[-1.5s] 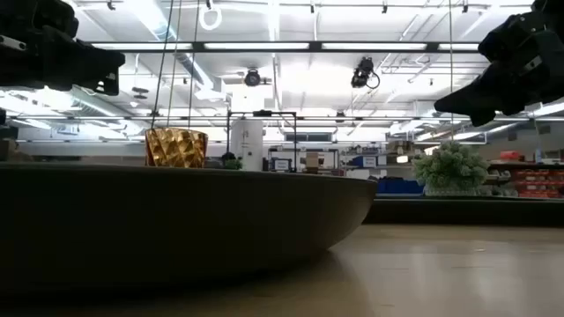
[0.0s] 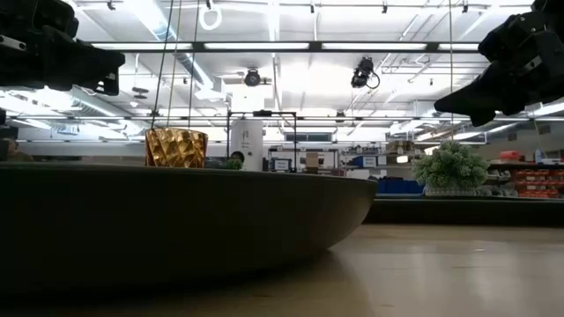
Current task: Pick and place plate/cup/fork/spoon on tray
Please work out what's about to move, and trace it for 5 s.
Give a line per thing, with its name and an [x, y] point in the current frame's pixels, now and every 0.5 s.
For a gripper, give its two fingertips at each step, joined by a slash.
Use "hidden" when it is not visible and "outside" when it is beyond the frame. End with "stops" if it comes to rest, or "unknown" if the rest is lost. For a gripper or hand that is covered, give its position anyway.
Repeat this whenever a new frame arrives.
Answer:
gold faceted cup: [176, 166] [176, 166] [176, 166] [176, 166] [176, 166] [176, 166] [176, 166] [176, 166] [177, 165] [178, 165] [219, 155]
left gripper: [125, 58]/[123, 61] [128, 58]/[125, 60] [131, 57]/[127, 60] [144, 69]/[140, 71] [172, 98]/[167, 100] [181, 114]/[176, 115] [184, 128]/[180, 127] [188, 141]/[183, 139] [183, 148]/[182, 146] [178, 156]/[180, 153] [215, 147]/[218, 144]

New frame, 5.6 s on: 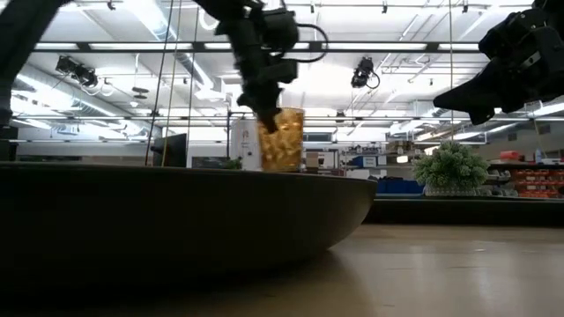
gold faceted cup: [281, 142] [332, 164] [362, 163] [362, 168] [363, 168] [363, 168] [369, 168] [391, 168] [398, 168] [413, 169] [429, 170]
left gripper: [271, 132]/[275, 129] [320, 153]/[324, 150] [347, 144]/[351, 141] [353, 152]/[353, 148] [352, 143]/[350, 140] [321, 147]/[324, 145] [338, 177]/[341, 174] [367, 178]/[369, 175] [376, 181]/[378, 178] [384, 181]/[386, 179] [391, 182]/[394, 179]
right gripper: [434, 101]/[436, 105] [433, 100]/[436, 103] [432, 98]/[434, 101] [431, 97]/[434, 100] [431, 95]/[434, 98] [431, 93]/[434, 97] stops

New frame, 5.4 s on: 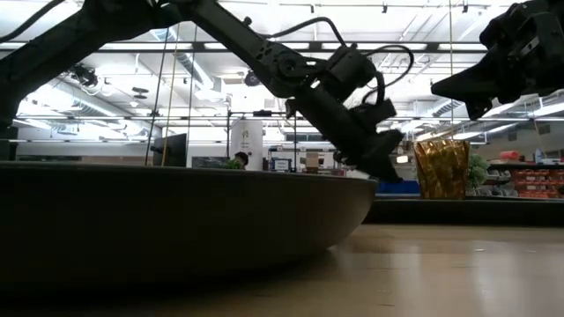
gold faceted cup: [441, 171] [445, 171] [449, 171] [453, 171] [455, 172] [455, 172] [456, 173] [463, 172] [466, 172] stops
left gripper: [397, 182]/[401, 180] [412, 175]/[413, 172] [426, 168]/[426, 164] [441, 160]/[438, 157] [427, 168]/[430, 165] [421, 157]/[424, 154] [422, 170]/[426, 168] [447, 179]/[450, 175] [445, 177]/[448, 173] [435, 173]/[438, 170] [426, 169]/[428, 166]

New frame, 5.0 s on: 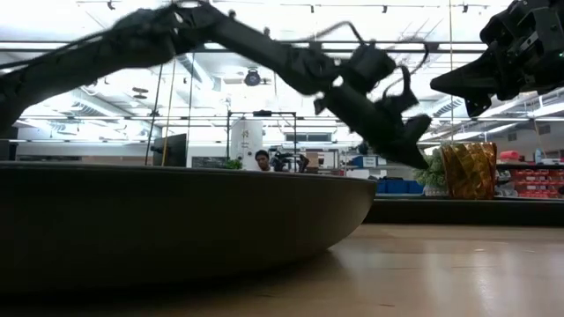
dark round plate: [159, 225] [159, 225] [159, 225] [159, 225] [159, 225] [159, 225] [173, 219] [247, 184] [321, 150] [376, 168] [408, 183]
left gripper: [426, 169]/[428, 166] [368, 130]/[372, 127] [259, 92]/[262, 87] [167, 138]/[189, 139] [141, 171]/[164, 170] [150, 188]/[163, 183] [168, 186]/[172, 182] [214, 172]/[219, 166] [260, 158]/[266, 151] [312, 166]/[317, 161] [343, 181]/[347, 177]
right gripper: [430, 83]/[433, 86] [430, 83]/[433, 86] [429, 81]/[432, 85] [429, 78]/[431, 82] [428, 74]/[430, 77] [427, 70]/[430, 73] stops

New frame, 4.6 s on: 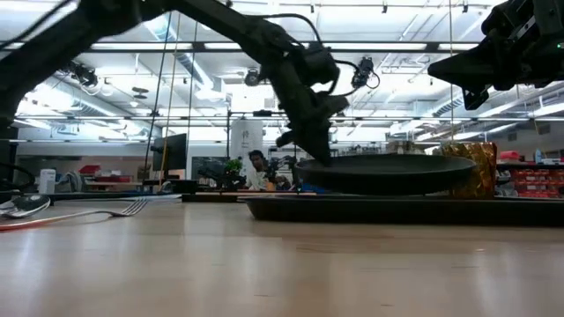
dark round plate: [386, 174] [414, 182] [439, 181] [444, 187] [443, 193] [462, 194] [474, 194] stops
left gripper: [323, 169]/[328, 164] [347, 181]/[351, 177] [363, 181]/[368, 176] [358, 189]/[362, 182] [321, 194]/[325, 192] [350, 195]/[355, 192] [360, 193]/[364, 191] [298, 180]/[303, 176] [263, 121]/[267, 117] [239, 60]/[242, 56] [148, 103]/[152, 100]

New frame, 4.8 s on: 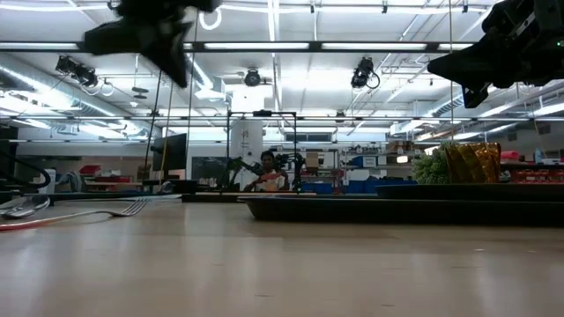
metal fork with red handle: [70, 216] [70, 216] [70, 216] [70, 216] [72, 215] [95, 205] [181, 164] [255, 144] [311, 142] [335, 167] [348, 188]
left gripper: [182, 87]/[186, 84] [96, 128]/[101, 124] [93, 172]/[100, 166] [92, 205]/[97, 197] [99, 218]/[95, 212] [111, 210]/[113, 206] [201, 161]/[204, 158] [263, 141]/[268, 138] [310, 138]/[315, 134] [330, 160]/[336, 157] [343, 180]/[349, 179]

